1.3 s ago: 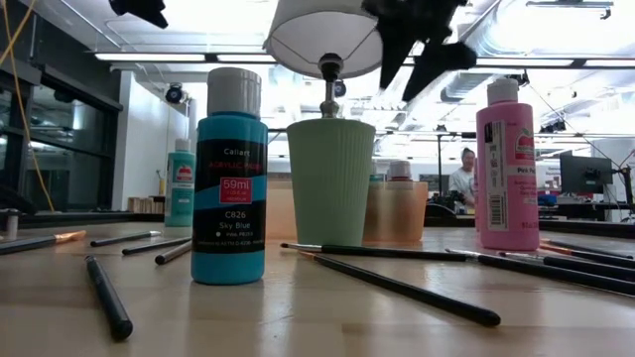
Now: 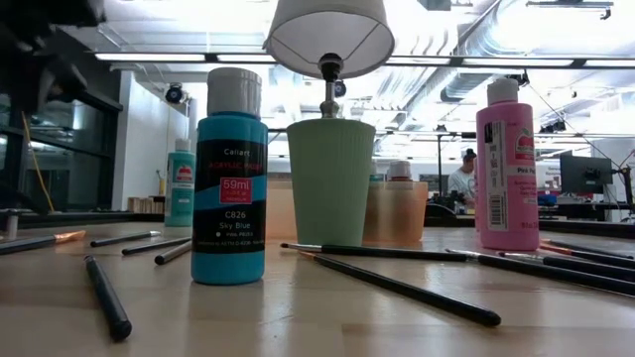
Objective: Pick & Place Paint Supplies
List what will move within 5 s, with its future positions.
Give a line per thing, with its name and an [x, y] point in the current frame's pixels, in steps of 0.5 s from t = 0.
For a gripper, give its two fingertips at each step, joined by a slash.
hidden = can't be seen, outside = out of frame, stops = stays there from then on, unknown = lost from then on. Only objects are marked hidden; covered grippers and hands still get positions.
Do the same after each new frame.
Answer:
dark blue paint bottle: hidden hidden hidden hidden hidden hidden hidden [0, 124] [25, 91] [189, 20] [268, 6]
robot's left gripper: [41, 84]/outside [7, 125]/outside outside outside [20, 156]/outside [42, 179]/outside [26, 194]/outside outside [66, 100]/[9, 69] [222, 36]/[208, 11] [295, 7]/outside

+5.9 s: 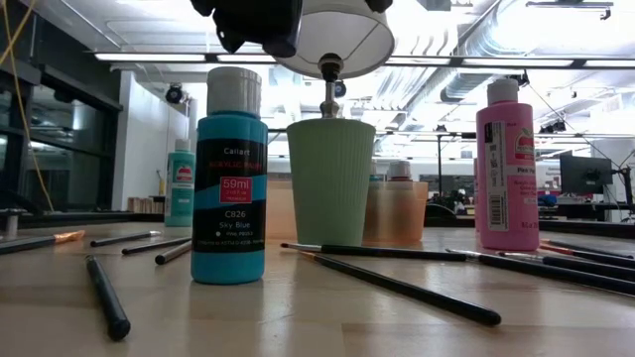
dark blue paint bottle: [284, 7] [281, 8] [278, 9] [286, 29] [311, 76] hidden hidden hidden hidden hidden hidden
robot's left gripper: [297, 22]/[296, 8] [295, 22]/[293, 7] [289, 27]/[286, 13] [286, 24]/[279, 2] [238, 3]/outside outside [222, 1]/outside [219, 4]/outside [218, 5]/outside [218, 5]/outside [213, 9]/outside
robot's right gripper: outside outside outside outside [307, 47]/[316, 57] [317, 117]/[328, 121] [326, 150]/[338, 153] [332, 164]/[346, 167] [330, 167]/[348, 171] [331, 150]/[351, 156] [339, 80]/[356, 96]

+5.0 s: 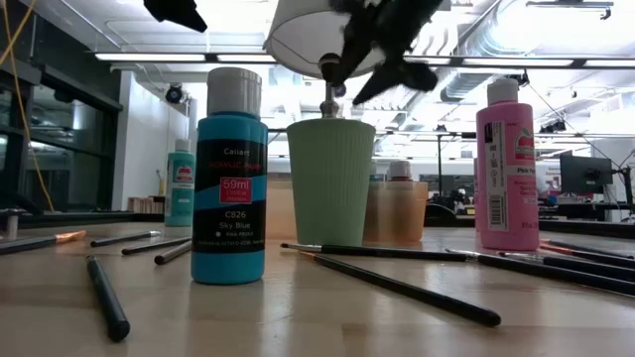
sky blue paint bottle: [230, 179] [230, 179] [230, 179] [230, 179] [230, 179] [230, 179] [230, 179] [230, 179] [230, 179] [227, 175] [210, 153]
robot's left gripper: [213, 9]/outside [211, 11]/outside [207, 11]/outside [193, 16]/outside [185, 38]/outside [152, 45]/[129, 7] [144, 36]/outside [144, 37]/outside [143, 38]/outside [140, 39]/[115, 1] [139, 39]/[114, 1]
robot's right gripper: [339, 80]/[356, 96] outside/[359, 14] outside outside outside outside outside outside/[216, 18] [246, 57]/[240, 95] [239, 70]/[237, 98] [241, 77]/[240, 94]

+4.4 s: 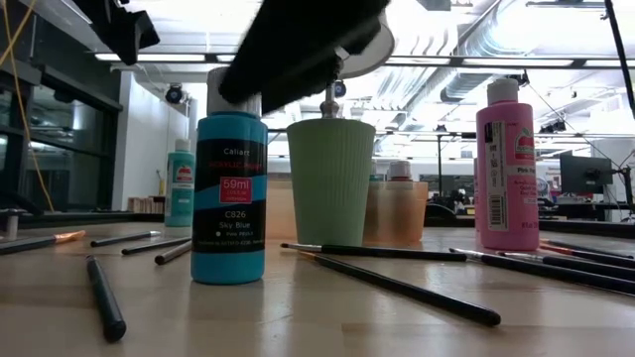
sky blue paint bottle: [230, 179] [213, 158] [196, 136] [250, 78] [298, 46] [313, 83] [324, 92] hidden hidden hidden [373, 199]
robot's left gripper: [141, 38]/[117, 0] [139, 39]/[114, 1] [140, 39]/[115, 1] [140, 40]/[115, 2] [142, 40]/[117, 3] [165, 29]/outside [169, 19]/outside [162, 22]/outside [146, 3]/outside [142, 7]/outside [139, 11]/outside
robot's right gripper: [245, 74]/[240, 103] [241, 77]/[239, 95] [216, 22]/[223, 52] outside [310, 19]/[320, 31] [311, 43]/[322, 53] [328, 57]/[339, 66] [333, 62]/[346, 69] [334, 89]/[348, 95] [338, 132]/[353, 135] [347, 158]/[363, 159]

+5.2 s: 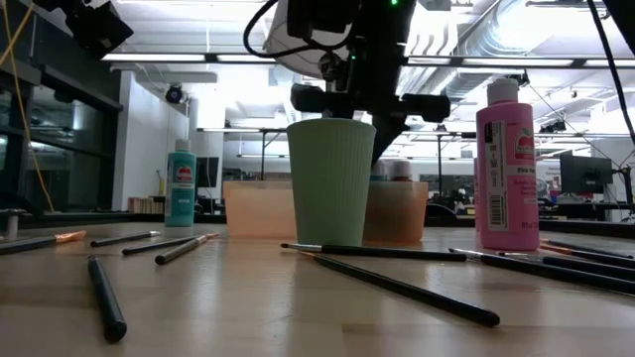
robot's left gripper: [139, 11]/outside [144, 14]/outside [144, 14]/outside [140, 17]/outside [133, 20]/outside [161, 8]/outside [182, 24]/outside [184, 28]/[191, 6] stops
robot's right gripper: [351, 163]/[368, 164] [346, 168]/[369, 170] [344, 155]/[379, 161] [344, 134]/[383, 143] [359, 98]/[397, 110] [453, 44]/[486, 50] [503, 55]/[535, 63] [487, 83]/[517, 87] [474, 129]/[503, 130] [477, 149]/[504, 149] [481, 149]/[500, 150]

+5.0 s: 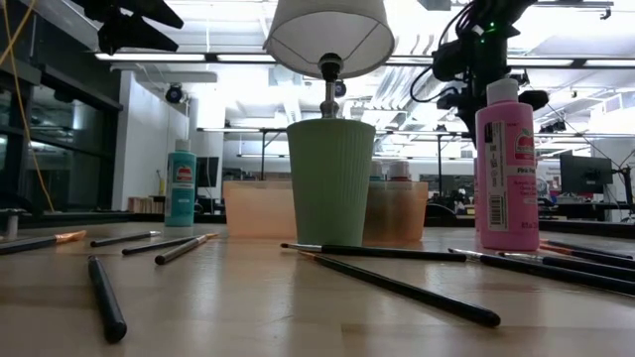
pink paint bottle: [490, 187] [490, 187] [490, 187] [484, 161] [477, 108] [451, 59] [405, 38] [370, 20] [357, 12] [360, 10] [335, 7]
robot's left gripper: [184, 28]/[190, 6] [184, 28]/[190, 6] [184, 27]/[189, 5] [190, 26]/[193, 4] outside outside outside outside outside outside outside
robot's right gripper: [481, 149]/[500, 150] [480, 155]/[497, 155] [484, 154]/[497, 155] [483, 127]/[494, 130] [493, 70]/[503, 77] [475, 16]/[480, 28] outside outside outside outside outside

